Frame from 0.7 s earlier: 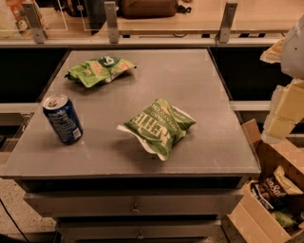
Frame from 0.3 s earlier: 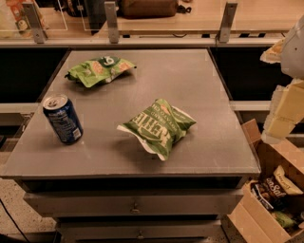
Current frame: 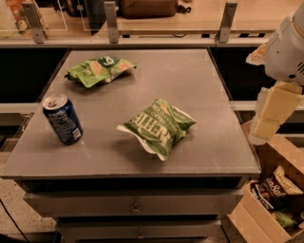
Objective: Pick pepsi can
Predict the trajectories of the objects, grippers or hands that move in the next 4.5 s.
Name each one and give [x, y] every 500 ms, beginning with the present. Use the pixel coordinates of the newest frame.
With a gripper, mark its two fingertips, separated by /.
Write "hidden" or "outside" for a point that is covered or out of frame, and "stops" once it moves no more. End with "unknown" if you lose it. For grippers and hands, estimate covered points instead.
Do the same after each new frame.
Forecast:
blue pepsi can: [63, 119] [63, 119] [63, 119] [63, 119] [63, 119] [62, 120] [59, 123] [56, 125] [50, 124] [44, 114]
robot gripper: [256, 141]/[248, 61] [213, 140]/[206, 66] [170, 141]/[164, 72] [133, 145]/[128, 78] [106, 148]/[102, 85] [82, 148]/[80, 92] [66, 144]/[65, 99] [49, 139]/[50, 106] [38, 134]/[39, 105] [30, 124]/[32, 94]

